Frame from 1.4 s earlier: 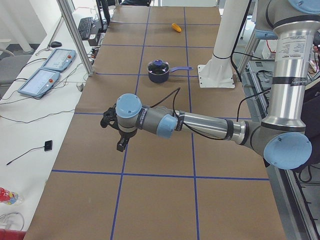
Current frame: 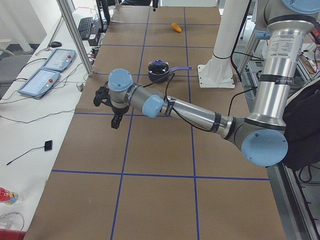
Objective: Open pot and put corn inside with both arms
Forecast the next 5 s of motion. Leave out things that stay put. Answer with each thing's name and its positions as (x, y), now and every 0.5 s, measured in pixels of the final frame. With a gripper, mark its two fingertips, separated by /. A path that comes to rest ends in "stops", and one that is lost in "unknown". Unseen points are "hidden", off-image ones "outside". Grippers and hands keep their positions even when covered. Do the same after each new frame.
robot's left gripper: (117, 125)/(123, 110) (123, 93)/(126, 80) (135, 73)/(136, 62) (141, 66)/(142, 56) (145, 62)/(145, 53) (148, 61)/(148, 52) stops
robot's right gripper: (155, 12)/(158, 9) (161, 17)/(164, 14) (165, 19)/(167, 16) (168, 21)/(170, 18) (171, 23)/(173, 19) (173, 25)/(174, 21) (173, 27)/(175, 23) (172, 28)/(175, 24) (172, 28)/(174, 26) stops

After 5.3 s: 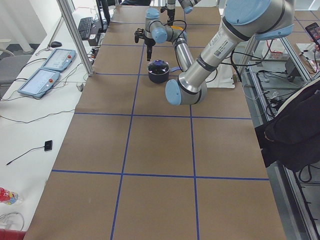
glass pot lid with blue knob: (158, 66) (158, 66) (158, 66) (158, 66) (158, 66) (158, 66) (158, 66) (158, 67) (158, 68) (157, 74) (154, 90)
yellow corn cob: (176, 28) (175, 28) (174, 28) (171, 28) (168, 27) (164, 26) (163, 25) (160, 24) (156, 23) (153, 24) (151, 28)
robot's left gripper: (148, 61)/(149, 53) (148, 61)/(149, 53) (149, 62)/(149, 53) (149, 63)/(150, 54) (151, 65)/(151, 57) (155, 66)/(156, 58) (157, 68)/(157, 60) (157, 68)/(157, 63) (156, 65)/(157, 60) (154, 74)/(156, 69) (151, 89)/(154, 83)
robot's right gripper: (170, 30)/(172, 28) (170, 30)/(171, 28) (169, 29)/(170, 28) (166, 27)/(168, 26) (162, 26)/(164, 25) (158, 24)/(160, 23) (157, 24)/(159, 23) (157, 24)/(159, 23) (152, 22)/(154, 21) (146, 19)/(148, 19) (143, 25)/(146, 24)

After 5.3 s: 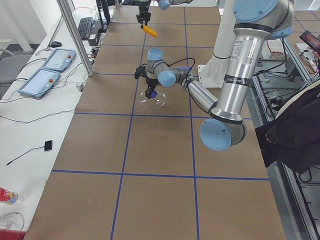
glass pot lid with blue knob: (153, 99) (148, 116) (149, 125) (151, 132) (152, 133) (154, 134) (155, 134) (154, 136) (153, 137) stops
yellow corn cob: (150, 31) (153, 41) (154, 47) (157, 53) (158, 59) (159, 65) (159, 70) (158, 74) stops
robot's left gripper: (149, 98)/(152, 92) (145, 114)/(149, 108) (145, 128)/(149, 121) (147, 132)/(151, 125) (149, 134)/(153, 126) (151, 134)/(155, 126) (152, 134)/(155, 127) (151, 136)/(155, 129) (149, 137)/(153, 130) stops
robot's right gripper: (143, 29)/(146, 28) (145, 39)/(148, 38) (146, 45)/(150, 44) (149, 52)/(152, 50) (153, 58)/(157, 56) (155, 61)/(158, 59) (153, 60)/(159, 57) (148, 56)/(155, 53) (146, 54)/(154, 51) stops

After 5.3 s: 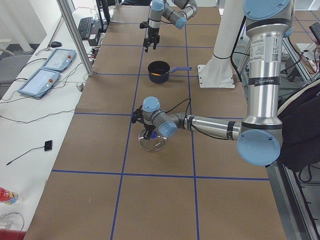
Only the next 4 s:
robot's left gripper: (148, 139)/(152, 130) (147, 138)/(152, 128) (143, 137)/(149, 126) (136, 146)/(143, 133) (131, 154)/(140, 140) (130, 161)/(139, 145) (129, 164)/(138, 148) stops
robot's right gripper: (146, 53)/(154, 50) (143, 48)/(150, 46) (136, 36)/(142, 34) (135, 27)/(139, 24) (139, 18)/(141, 14) (144, 10)/(146, 6) (149, 6)/(150, 3) stops

